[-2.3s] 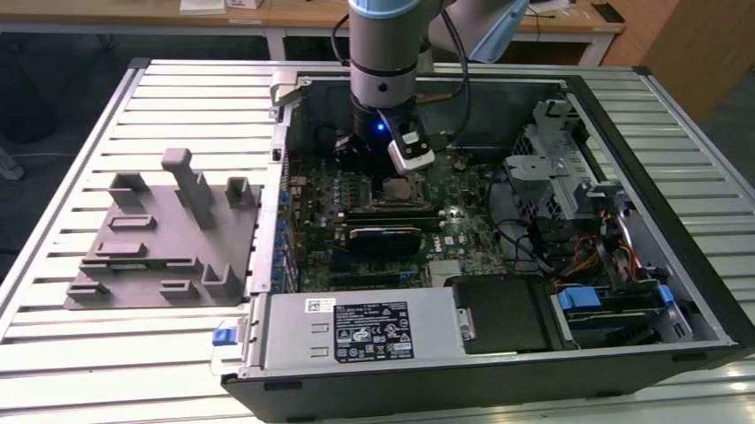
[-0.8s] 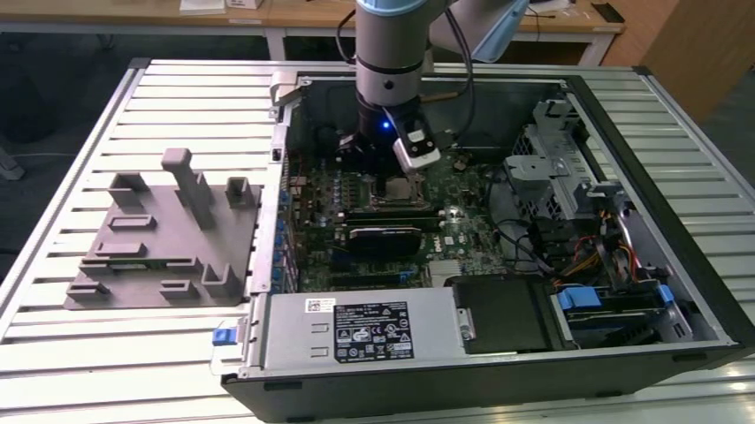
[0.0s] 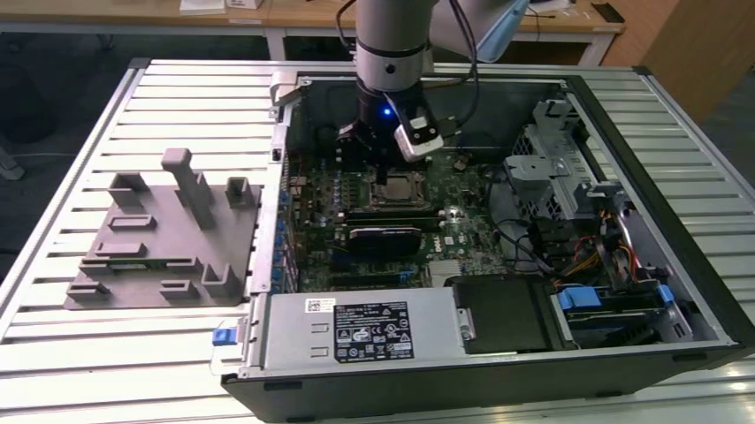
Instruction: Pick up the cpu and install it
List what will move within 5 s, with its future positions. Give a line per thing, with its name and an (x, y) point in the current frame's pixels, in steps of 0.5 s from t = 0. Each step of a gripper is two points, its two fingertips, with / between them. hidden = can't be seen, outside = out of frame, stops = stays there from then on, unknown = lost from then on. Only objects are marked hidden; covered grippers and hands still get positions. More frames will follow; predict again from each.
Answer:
gripper: (381, 185)/(381, 185) (381, 184)/(381, 184) (392, 184)/(392, 184) (397, 183)/(397, 183) (398, 180)/(397, 180) (398, 180)/(397, 180) (398, 179)/(397, 179) (398, 179)/(397, 179) (395, 179)/(394, 179) (389, 179)/(389, 179) (383, 179)/(383, 179)

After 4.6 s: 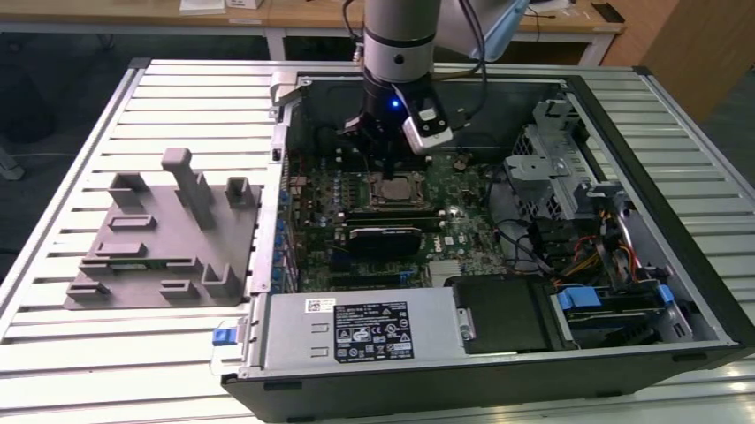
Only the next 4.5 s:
gripper: (388, 179)/(387, 179) (382, 179)/(381, 179) (376, 179)/(375, 179) (370, 180)/(370, 180) (365, 179)/(365, 179) (362, 177)/(362, 177) (359, 173)/(359, 173) (357, 169)/(357, 169) (357, 166)/(357, 166) (356, 162)/(356, 162)

